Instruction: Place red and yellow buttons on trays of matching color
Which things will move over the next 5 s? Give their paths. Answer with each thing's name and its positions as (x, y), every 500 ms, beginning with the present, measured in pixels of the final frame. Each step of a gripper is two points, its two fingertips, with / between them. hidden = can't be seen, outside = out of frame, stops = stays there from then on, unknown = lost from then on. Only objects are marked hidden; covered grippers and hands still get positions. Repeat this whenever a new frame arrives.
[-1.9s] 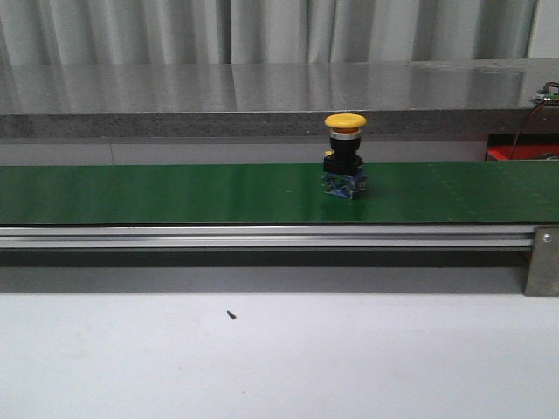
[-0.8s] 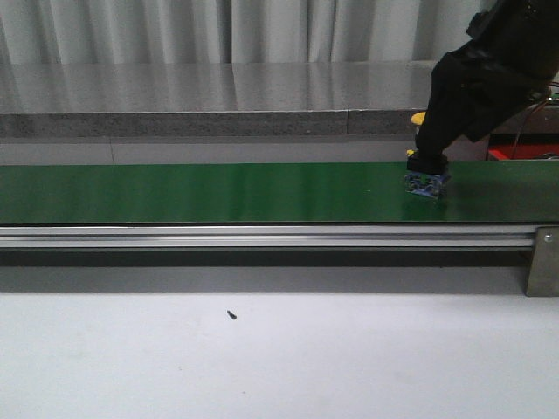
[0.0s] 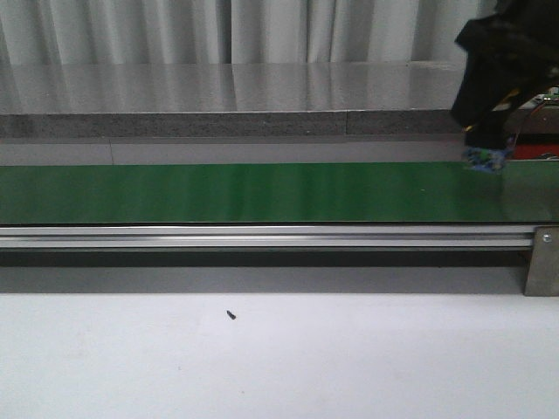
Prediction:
robot's right gripper: (454, 115)/(478, 114) outside outside outside outside outside outside outside outside stops

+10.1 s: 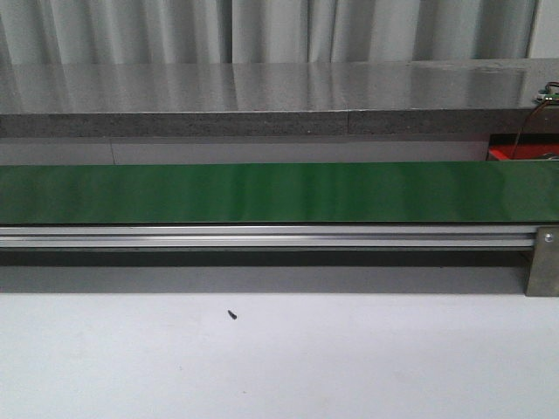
red push button: hidden hidden hidden hidden (11, 159) (45, 159) (80, 158) (118, 158) (155, 158) (188, 157) (221, 157)

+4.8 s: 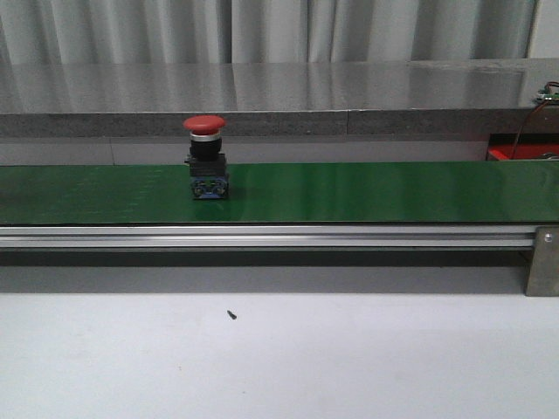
red push button: (207, 157) (242, 157) (277, 157) (314, 156) (348, 156) (382, 156) (419, 155) (456, 151) (495, 140) (533, 129) (556, 126)
red push button: hidden hidden hidden (15, 161) (32, 160) (63, 160) (98, 159) (134, 159) (170, 158) (206, 158) (241, 158)
robot's right gripper: outside outside outside outside outside (531, 21)/outside (428, 107)/(464, 112) (426, 144)/(454, 147) (505, 65)/(529, 69) (553, 83)/outside (539, 144)/outside

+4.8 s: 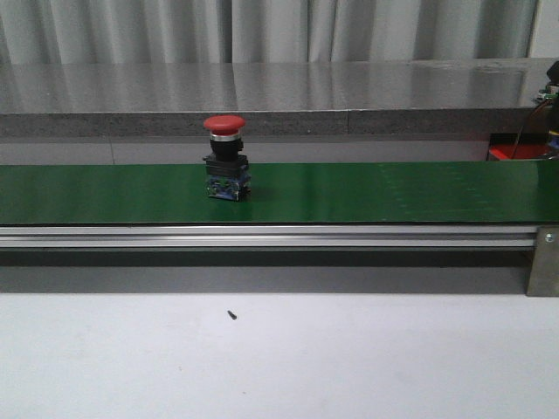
red push button: (556, 122) (555, 132) (554, 141) (554, 148) stops
red push button: (227, 158) (263, 158) (299, 157) (335, 157) (373, 156) (410, 156) (443, 155) (458, 152) hidden hidden hidden
robot's right gripper: (543, 122)/outside (535, 151)/outside (552, 59)/outside (552, 32)/outside (512, 99)/(546, 107) (426, 124)/(460, 123) (420, 135)/(450, 133) (445, 111)/(469, 110) outside outside outside

